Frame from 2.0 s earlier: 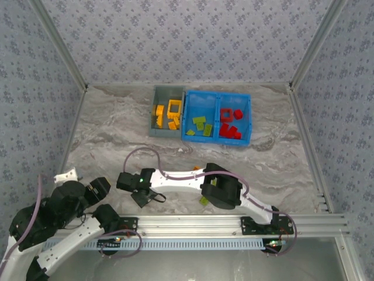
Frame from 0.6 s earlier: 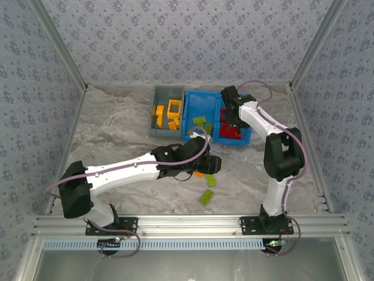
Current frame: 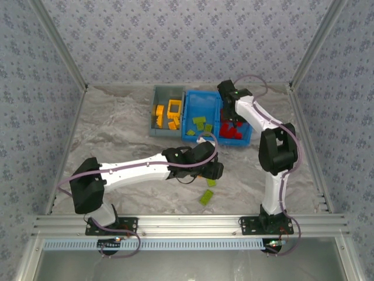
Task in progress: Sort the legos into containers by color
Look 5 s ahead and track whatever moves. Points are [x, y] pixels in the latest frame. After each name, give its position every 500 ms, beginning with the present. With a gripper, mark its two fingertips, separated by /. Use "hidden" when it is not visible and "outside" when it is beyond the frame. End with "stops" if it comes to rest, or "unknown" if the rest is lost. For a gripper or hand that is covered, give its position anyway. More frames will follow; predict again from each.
orange lego brick: [199, 172] hidden hidden [199, 172] [200, 172] [199, 172] hidden hidden [162, 123] stops
robot's left gripper: [204, 166]/[219, 170] [197, 173]/[212, 174] [198, 181]/[214, 180] [191, 176]/[204, 169] [197, 177]/[205, 170] [199, 174]/[202, 172] [181, 149]/[183, 148] [160, 117]/[162, 116] [163, 119]/[167, 118] [160, 117]/[171, 113] [165, 139]/[181, 141]
robot's right gripper: [230, 117]/[241, 118] [234, 123]/[249, 124] [240, 156]/[254, 156] [233, 158]/[246, 158] [227, 160]/[240, 159] [227, 160]/[240, 159] [220, 159]/[232, 157] [183, 153]/[197, 148] [172, 149]/[188, 144] [181, 152]/[197, 148] [202, 175]/[217, 174]

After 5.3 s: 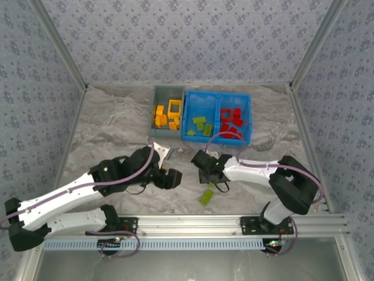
green lego brick: [210, 179] [202, 143] [194, 115] [191, 113] stops
robot's left gripper: [165, 170]/[180, 176] [158, 171]/[172, 175] [180, 145]/[196, 149] [187, 150]/[203, 156] [194, 181]/[206, 192] [197, 192]/[208, 203] [201, 190]/[212, 200] [202, 194]/[213, 204] [204, 196]/[208, 199] [192, 136]/[197, 137] [201, 107]/[205, 108]
robot's right gripper: [204, 177]/[215, 176] [199, 157]/[206, 156] [193, 106]/[199, 107] [192, 106]/[203, 109] [213, 114]/[226, 116] [235, 152]/[249, 154] [233, 155]/[247, 156] [233, 155]/[247, 157] [236, 159]/[250, 160] [208, 159]/[221, 156] [202, 135]/[218, 133]

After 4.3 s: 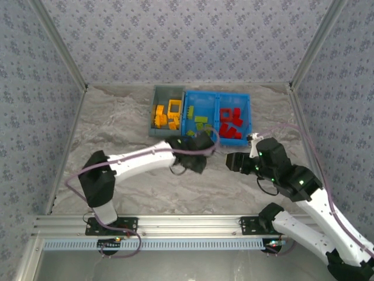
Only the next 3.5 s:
robot's left gripper: [195, 164]/[200, 166] [200, 110]/[205, 110] [199, 111]/[204, 111] [202, 110]/[210, 109] [175, 105]/[194, 101] [101, 143]/[124, 135] [97, 156]/[118, 152] [101, 139]/[121, 135]
robot's right gripper: [227, 158]/[239, 158] [201, 145]/[216, 142] [205, 131]/[221, 131] [206, 131]/[221, 131] [211, 136]/[232, 136] [251, 137]/[275, 142] [261, 149]/[282, 155] [255, 136]/[275, 139]

